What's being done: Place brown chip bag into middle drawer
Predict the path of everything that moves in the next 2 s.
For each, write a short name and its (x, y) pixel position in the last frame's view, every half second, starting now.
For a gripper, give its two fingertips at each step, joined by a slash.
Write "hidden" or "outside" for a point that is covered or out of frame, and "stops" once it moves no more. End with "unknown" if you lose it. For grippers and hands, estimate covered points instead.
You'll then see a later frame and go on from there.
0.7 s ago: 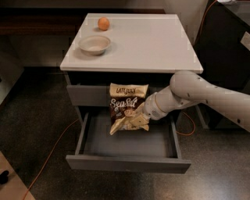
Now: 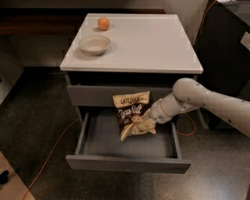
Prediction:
brown chip bag: (134, 115) (137, 123) (138, 127) (140, 131) (145, 137)
robot gripper: (138, 127)/(136, 120) (140, 133)/(138, 126) (141, 137)/(139, 130) (140, 141)/(138, 132) (141, 147)/(139, 131)

